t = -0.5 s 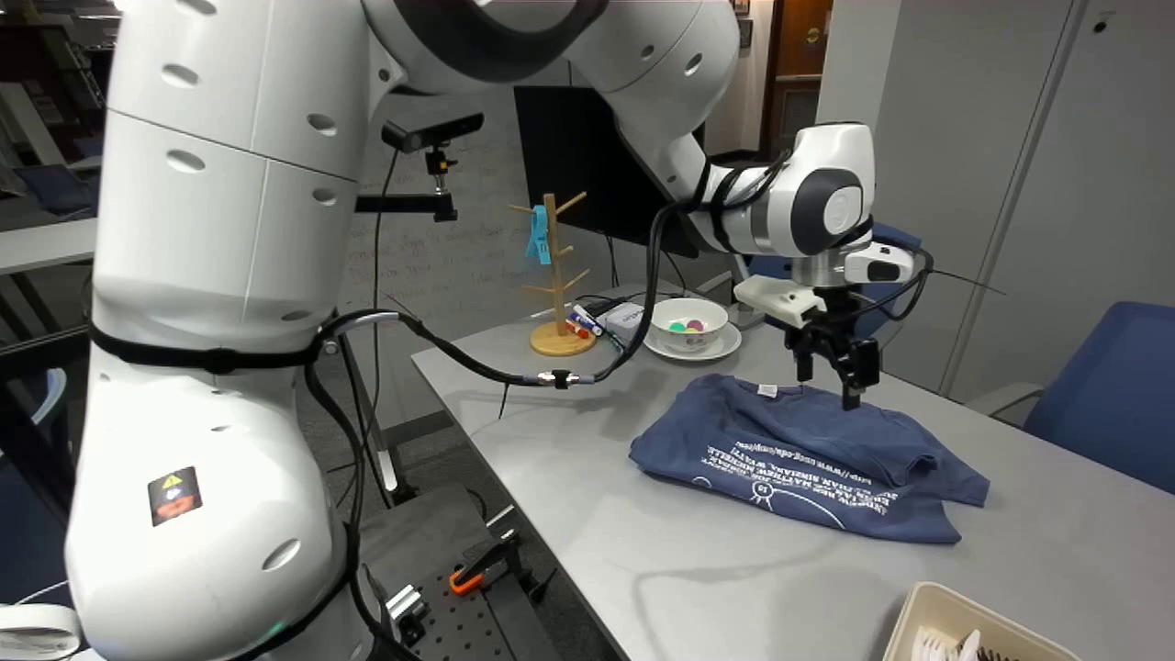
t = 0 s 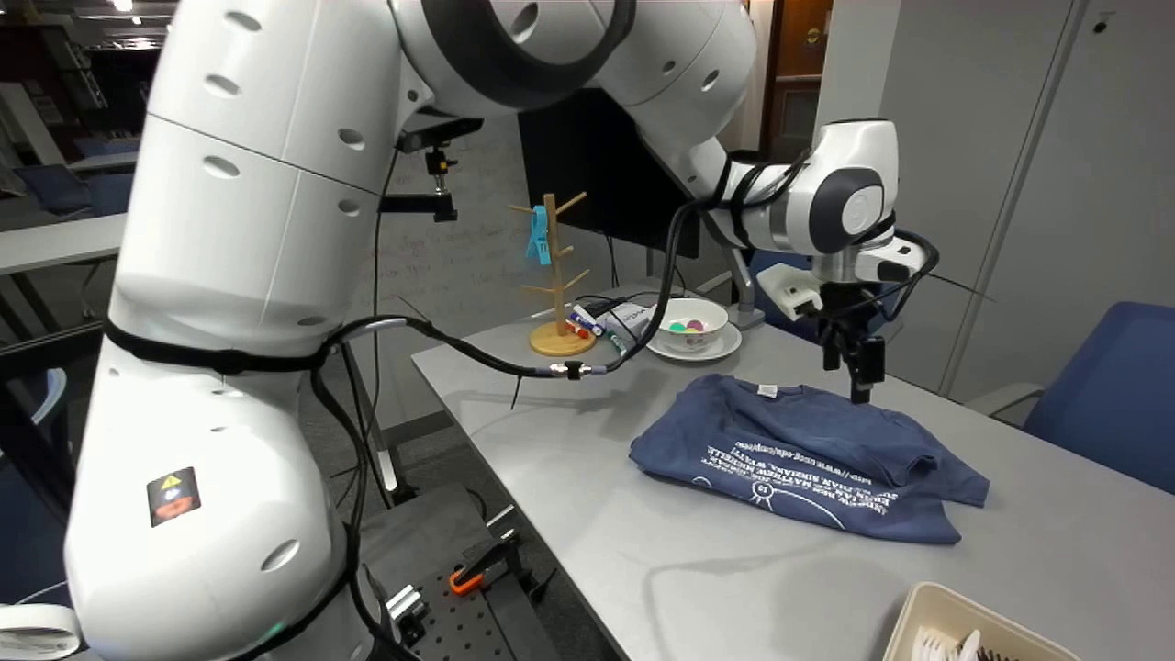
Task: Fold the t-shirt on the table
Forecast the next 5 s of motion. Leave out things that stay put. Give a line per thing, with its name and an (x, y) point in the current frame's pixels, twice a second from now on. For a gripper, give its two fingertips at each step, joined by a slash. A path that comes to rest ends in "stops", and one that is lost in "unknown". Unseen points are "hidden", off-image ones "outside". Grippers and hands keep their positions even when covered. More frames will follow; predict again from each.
gripper: (860, 402)/(833, 372) (908, 428)/(892, 394) (923, 462)/(911, 430) (922, 476)/(913, 447) (936, 475)/(932, 466) (939, 462)/(939, 461) (919, 353)/(918, 352) (920, 332)/(920, 320) (922, 337)/(918, 306) (908, 318)/(884, 291) (872, 288)/(826, 269)

